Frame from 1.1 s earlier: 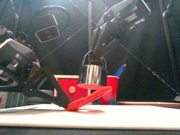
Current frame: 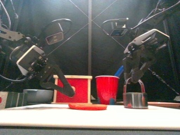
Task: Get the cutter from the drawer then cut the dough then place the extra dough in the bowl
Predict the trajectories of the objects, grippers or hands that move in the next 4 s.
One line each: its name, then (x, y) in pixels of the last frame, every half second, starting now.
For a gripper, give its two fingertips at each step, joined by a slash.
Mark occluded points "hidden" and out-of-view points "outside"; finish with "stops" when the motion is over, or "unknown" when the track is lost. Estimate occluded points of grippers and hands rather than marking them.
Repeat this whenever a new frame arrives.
red dough ring: (88, 107) (88, 107) (88, 107) (88, 107) (77, 92) (64, 74) (51, 57) hidden hidden
left gripper: (71, 97)/(74, 94) (78, 94)/(80, 92) (83, 97)/(85, 96) (82, 104)/(84, 104) (71, 90)/(73, 89) (59, 72)/(61, 70) (46, 56)/(49, 53) (37, 79)/(41, 77) (48, 62)/(51, 56)
right gripper: (128, 83)/(134, 82) (121, 79)/(129, 77) (119, 79)/(128, 78) (120, 81)/(130, 80) (119, 81)/(129, 80) (118, 80)/(128, 79) (117, 79)/(126, 78) (116, 79)/(124, 78) (104, 61)/(108, 59)

